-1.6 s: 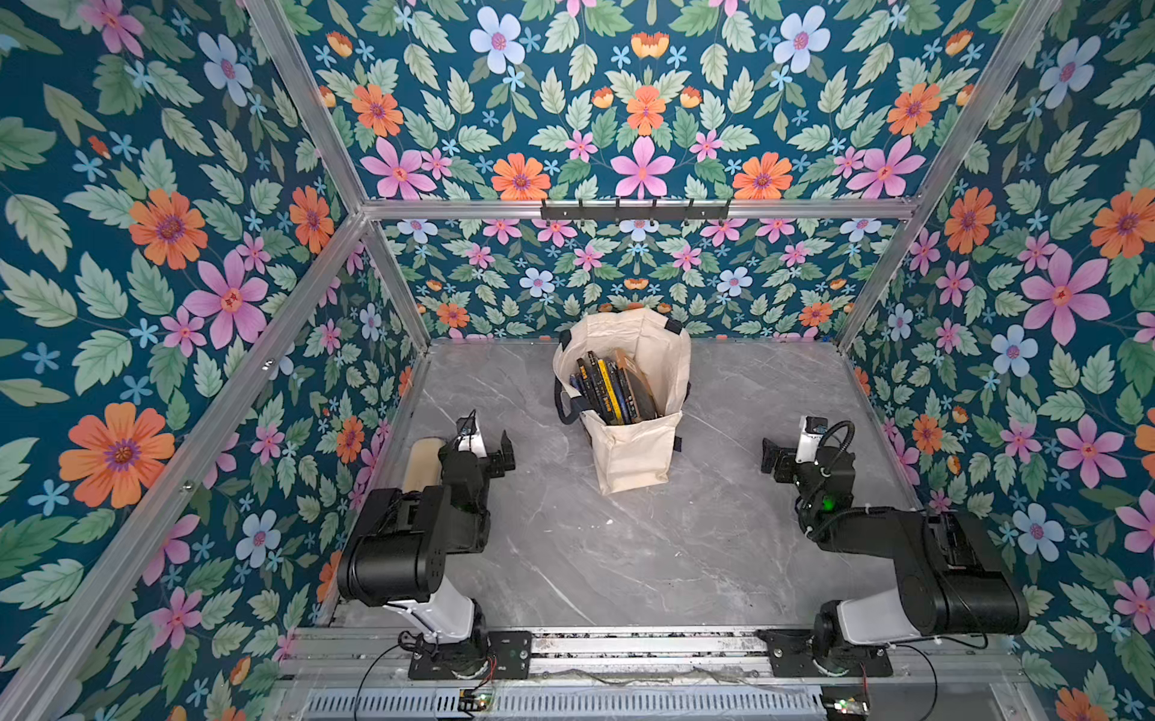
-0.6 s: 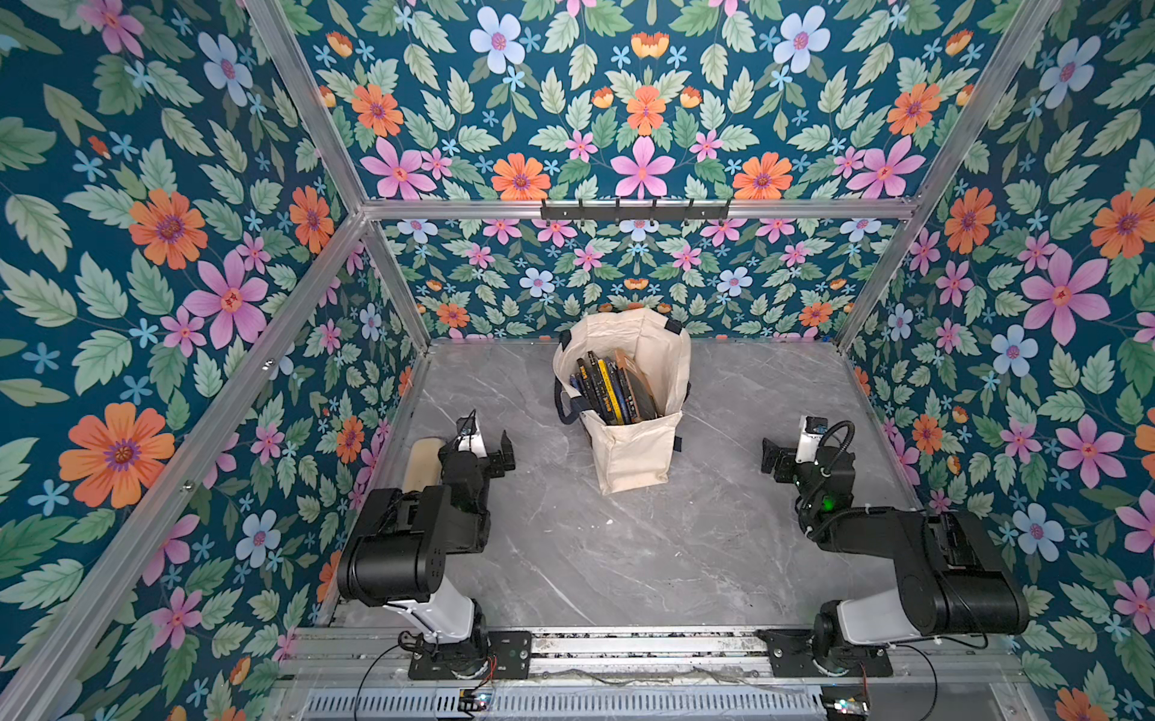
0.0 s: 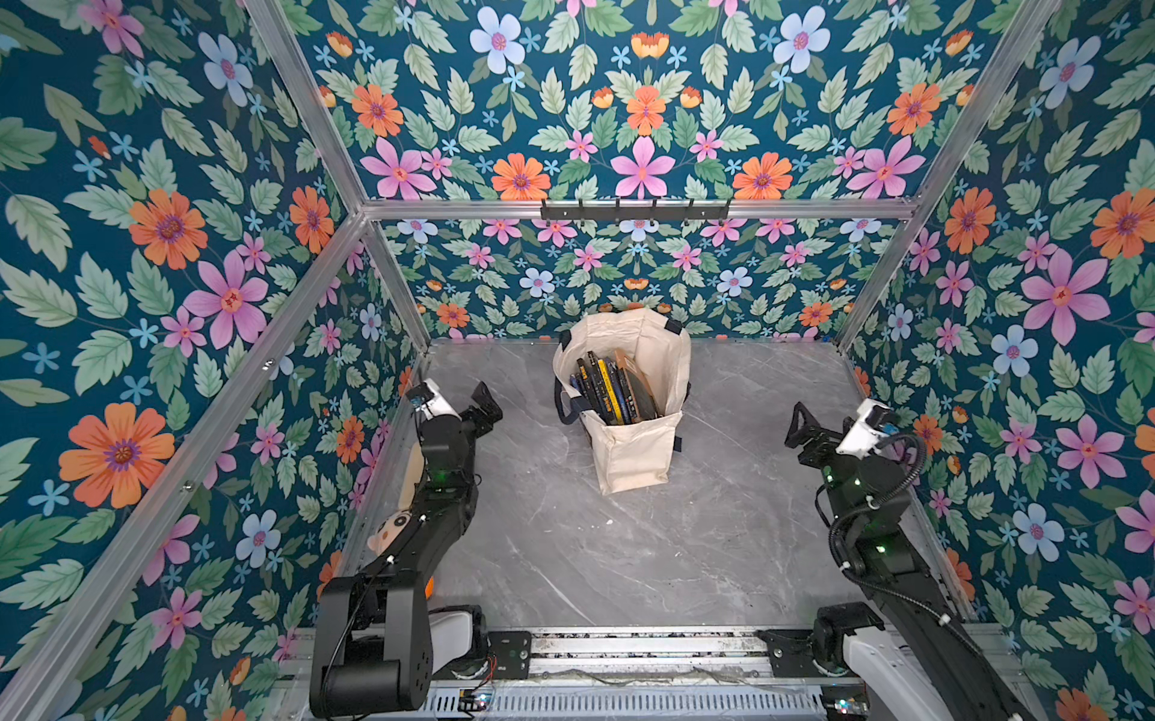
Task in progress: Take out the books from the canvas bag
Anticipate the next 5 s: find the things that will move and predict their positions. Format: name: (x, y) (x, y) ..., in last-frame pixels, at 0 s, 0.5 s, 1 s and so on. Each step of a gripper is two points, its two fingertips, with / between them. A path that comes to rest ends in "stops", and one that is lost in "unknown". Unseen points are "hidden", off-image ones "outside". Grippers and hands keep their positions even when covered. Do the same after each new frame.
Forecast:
cream canvas tote bag: (626, 397) (626, 397) (626, 397) (626, 397) (625, 397) (624, 397) (624, 397) (620, 396) (617, 394) (613, 384) (610, 378)
orange and black book: (635, 395) (635, 395) (635, 395) hidden (632, 388) (632, 388) (631, 388) (629, 387) (626, 385) (624, 376) (622, 371)
yellow-spined book: (612, 391) (612, 391) (612, 391) (611, 391) (609, 388) (607, 388) (606, 387) (604, 385) (603, 383) (600, 374) (597, 367)
navy book with barcode: (623, 393) (623, 393) (623, 393) hidden (620, 388) (618, 388) (617, 387) (615, 386) (613, 385) (609, 376) (606, 371)
left gripper: (484, 382)/(433, 382) (540, 373)/(503, 367) (599, 368)/(574, 355) (668, 389)/(650, 373) (689, 406)/(673, 388) (698, 419)/(683, 398) (703, 429)/(688, 408) (692, 428)/(680, 411) (677, 422)/(666, 408) (626, 378)/(615, 369) (580, 348)/(570, 343)
right gripper: (798, 404)/(848, 411) (791, 415)/(840, 425) (784, 426)/(831, 438) (776, 429)/(821, 440) (771, 429)/(816, 440) (769, 430)/(814, 440) (766, 431)/(811, 440) (763, 433)/(808, 440) (762, 433)/(807, 439) (738, 432)/(778, 435) (710, 420)/(743, 420)

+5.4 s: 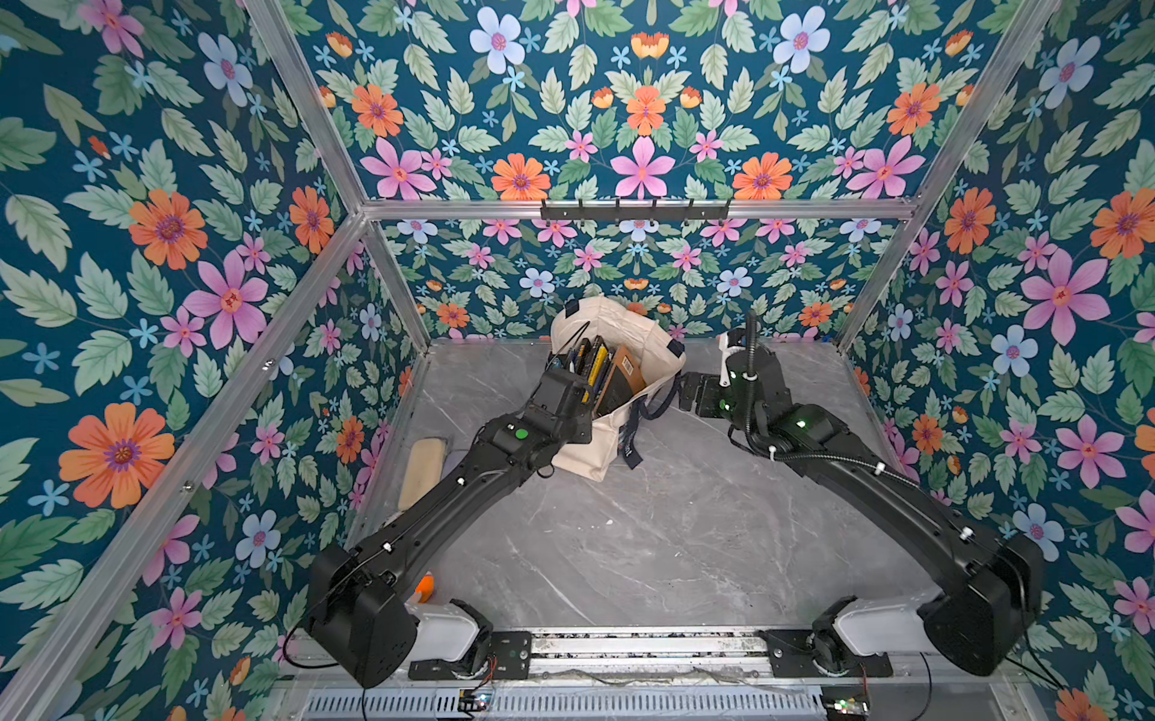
cream canvas tote bag: (612, 382) (610, 386) (609, 387) (629, 399) (647, 426) (653, 456) (619, 424) (623, 427) stops
orange and black book: (621, 377) (617, 379) (620, 381) (642, 403) (662, 443) (671, 488) (646, 460) (646, 460) (644, 463) stops
blue Little Prince book: (579, 364) (574, 366) (576, 367) (601, 374) (630, 397) (652, 429) (628, 400) (628, 400) (628, 407) (628, 415) (628, 422)
dark red book with picture grid: (588, 368) (585, 370) (587, 371) (612, 379) (639, 405) (657, 440) (633, 411) (632, 413) hidden hidden hidden
yellow-spined book: (597, 370) (594, 375) (595, 375) (619, 386) (645, 416) (661, 454) (639, 424) (633, 424) stops
navy book with barcode: (605, 375) (601, 379) (603, 380) (626, 393) (649, 427) (664, 469) (643, 438) (637, 440) stops
left gripper: (563, 371)/(556, 368) (561, 384)/(554, 380) (561, 376)/(554, 373) (573, 370)/(566, 366) (590, 394)/(583, 390) (605, 438)/(597, 434) (601, 427)/(594, 424) (592, 431)/(585, 427) (588, 437)/(581, 434) (585, 444)/(577, 440) (581, 451)/(574, 447)
right gripper: (677, 379)/(697, 375) (652, 341)/(664, 335) (655, 345)/(663, 339) (688, 394)/(694, 387) (707, 450)/(713, 443) (704, 492)/(709, 485) (671, 465)/(677, 458) (680, 463)/(686, 454) (665, 468)/(674, 457) (650, 473)/(662, 459) (635, 478)/(650, 461)

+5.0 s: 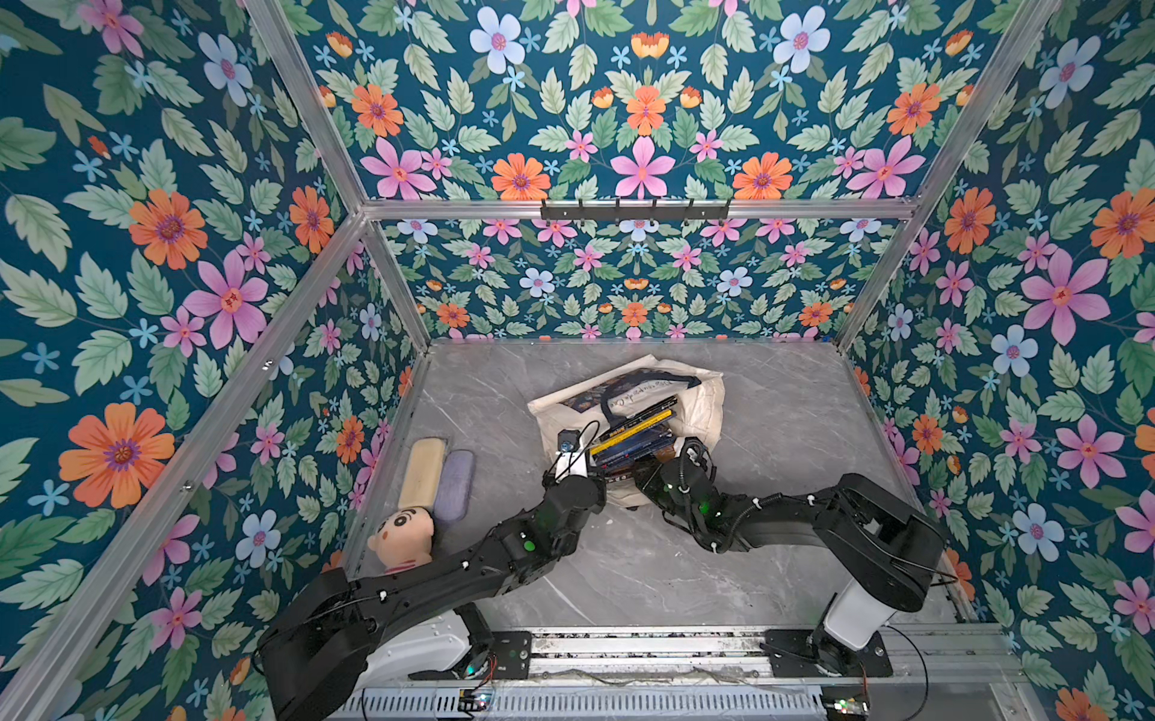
cream canvas tote bag: (628, 420) (621, 421) (614, 421) (607, 421) (599, 421) (592, 421) stops
orange and black book: (639, 469) (636, 467) (633, 466) (635, 462) (641, 458) (660, 451) (728, 433) (782, 456) (792, 466) (788, 456) (781, 445)
blue Little Prince book: (628, 422) (625, 429) (622, 435) (618, 437) (614, 434) (610, 435) (610, 445) stops
yellow-spined book: (632, 431) (629, 432) (626, 432) (621, 431) (615, 428) stops
left gripper: (581, 451)/(574, 447) (577, 458)/(569, 455) (572, 466)/(565, 464) (570, 468)/(563, 466) (569, 466)/(562, 464) (567, 466)/(560, 464) (561, 470)/(553, 468) stops
right gripper: (635, 478)/(650, 461) (633, 473)/(646, 459) (631, 469)/(642, 457) (636, 466)/(646, 457) (645, 464)/(654, 458) (665, 460)/(673, 457) (726, 442)/(733, 446) (779, 458)/(784, 465) (790, 463)/(795, 470) (787, 454)/(791, 461) (781, 443)/(787, 451)

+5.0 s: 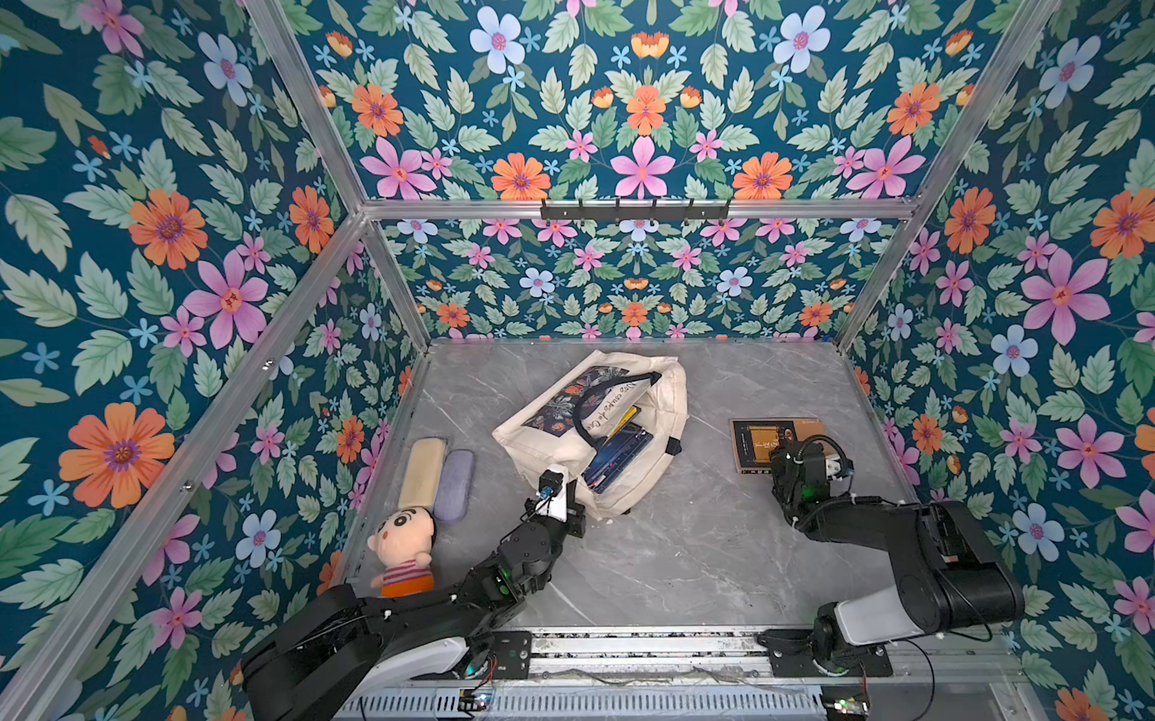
right gripper: (781, 443)/(787, 451) (783, 442)/(799, 446) (722, 445)/(738, 441) (645, 450)/(658, 435) (623, 450)/(635, 433) (614, 449)/(626, 431) (621, 460)/(632, 443) (637, 470)/(648, 452) (625, 475)/(636, 460) stops

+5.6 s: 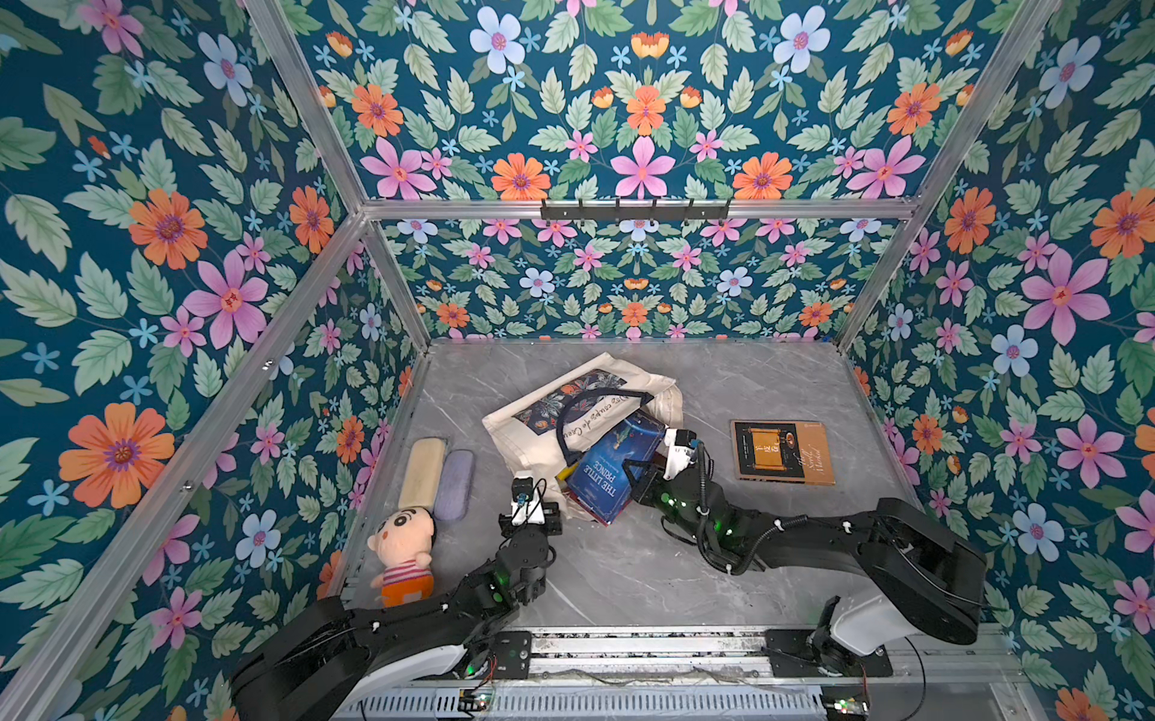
blue Little Prince book: (615, 465) (679, 449) (766, 465) (796, 496) (796, 508) (794, 503) (781, 496) stops
right gripper: (626, 467)/(633, 472) (688, 461)/(694, 469) (768, 481)/(772, 492) (794, 508)/(798, 517) (793, 516)/(798, 523) (794, 506)/(799, 513) (789, 496)/(794, 503) (785, 497)/(801, 494) (725, 481)/(742, 476) (659, 481)/(673, 470) (630, 483)/(644, 467)

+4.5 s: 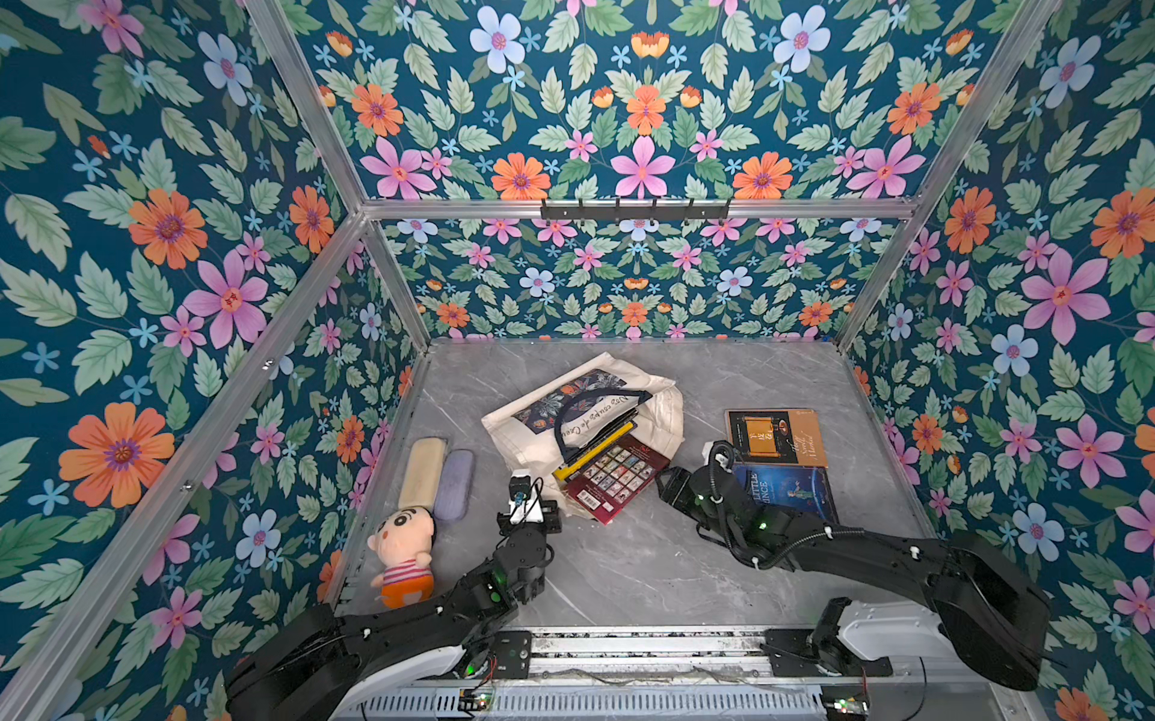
dark red book with picture grid: (614, 478) (614, 478) (608, 474) (611, 471) (627, 463) (684, 452) (731, 458) (755, 477) (779, 495) stops
right gripper: (659, 481)/(673, 470) (630, 483)/(644, 467) (615, 479)/(628, 470) (621, 474)/(630, 473) (636, 467)/(643, 472) (688, 459)/(693, 467) (731, 468)/(736, 476) (754, 487)/(759, 494) (778, 506)/(783, 512) (786, 513)/(793, 517) (786, 511)/(795, 513)

